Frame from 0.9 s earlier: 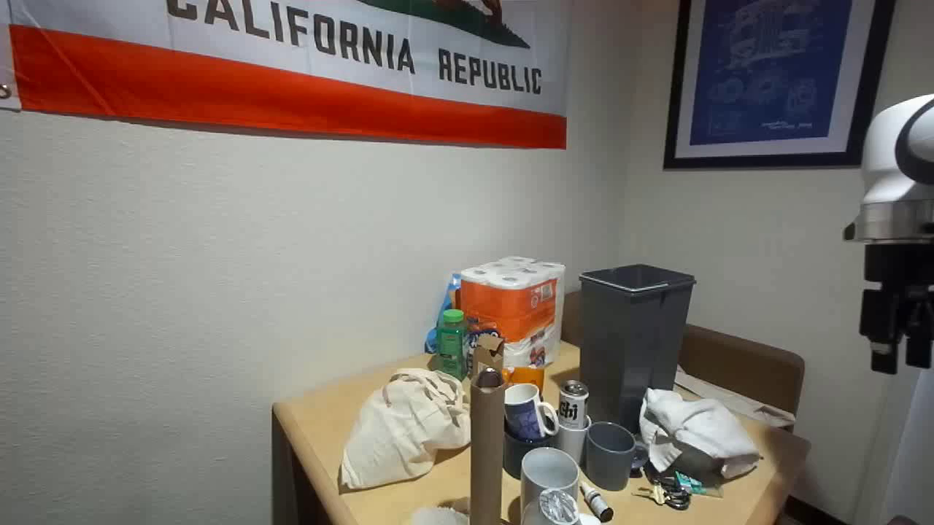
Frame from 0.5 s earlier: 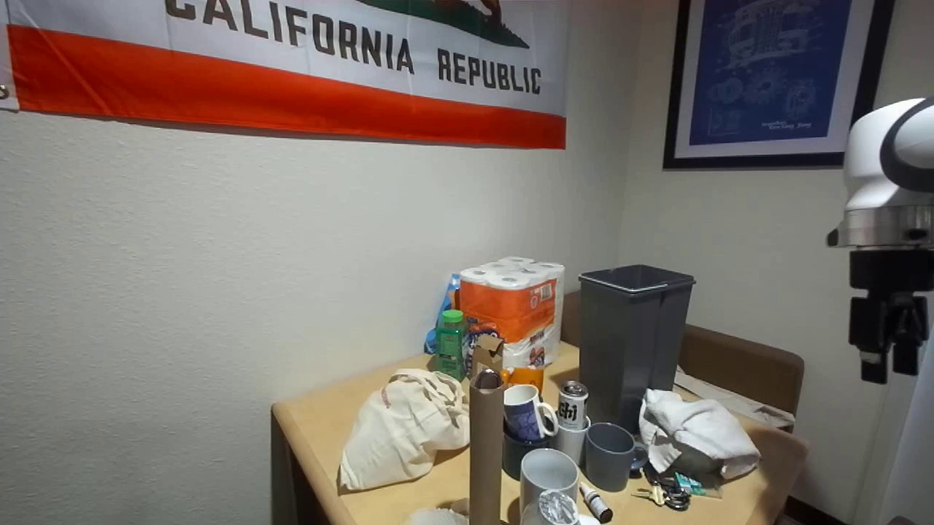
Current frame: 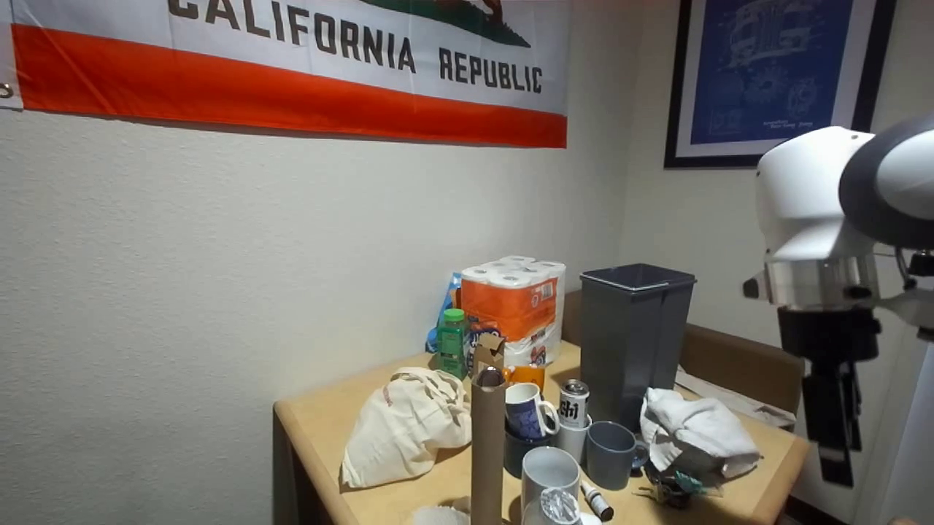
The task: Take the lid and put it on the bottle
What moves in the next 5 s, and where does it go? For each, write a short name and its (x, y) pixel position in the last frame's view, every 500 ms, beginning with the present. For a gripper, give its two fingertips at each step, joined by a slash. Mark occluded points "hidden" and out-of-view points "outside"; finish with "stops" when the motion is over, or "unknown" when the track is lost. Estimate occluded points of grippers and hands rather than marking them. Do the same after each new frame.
gripper: (843, 452)/(836, 485) outside outside outside outside outside outside outside outside (580, 498)/outside (588, 486)/(566, 515)

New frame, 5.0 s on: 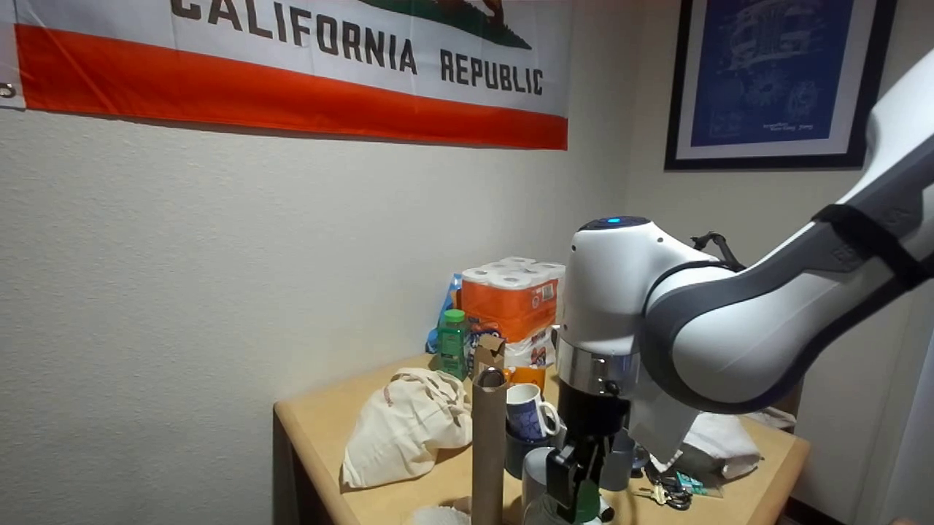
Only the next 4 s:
green lid: (579, 502) (574, 504) (570, 505) (566, 505) (562, 503) (562, 505) stops
gripper: (588, 486)/(566, 515) (585, 491)/(562, 519) (579, 490)/(556, 517) (574, 489)/(549, 512) (573, 490)/(547, 512) (573, 494)/(548, 516) (573, 495)/(547, 517) (581, 489)/(544, 521) (589, 489)/(552, 524)

